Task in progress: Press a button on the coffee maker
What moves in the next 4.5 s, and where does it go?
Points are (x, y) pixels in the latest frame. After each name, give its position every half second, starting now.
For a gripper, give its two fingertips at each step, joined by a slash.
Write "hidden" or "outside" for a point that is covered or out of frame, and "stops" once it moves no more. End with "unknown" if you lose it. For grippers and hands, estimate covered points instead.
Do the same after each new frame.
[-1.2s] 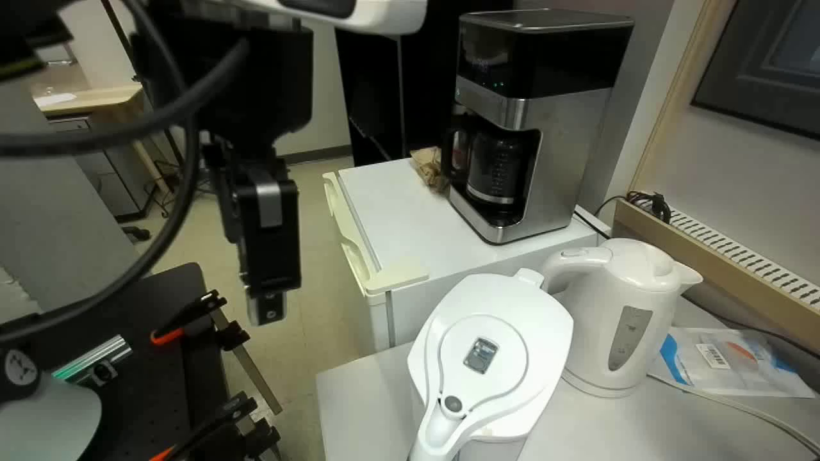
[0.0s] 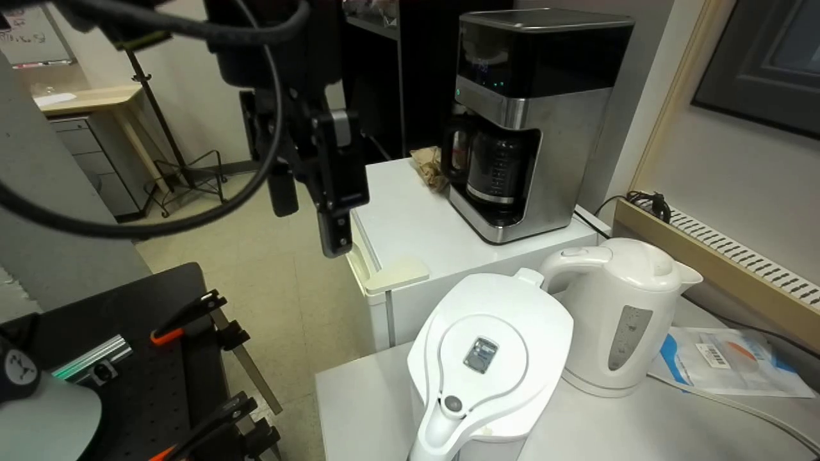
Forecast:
gripper: (337, 256)/(291, 220) (380, 201)/(329, 202) (396, 155)/(381, 162) (425, 126)/(424, 126) (458, 110)/(458, 110) (473, 102)/(473, 103) (481, 99)/(480, 99) (485, 96)/(484, 97) (490, 96)/(489, 97) (491, 99)/(491, 100)

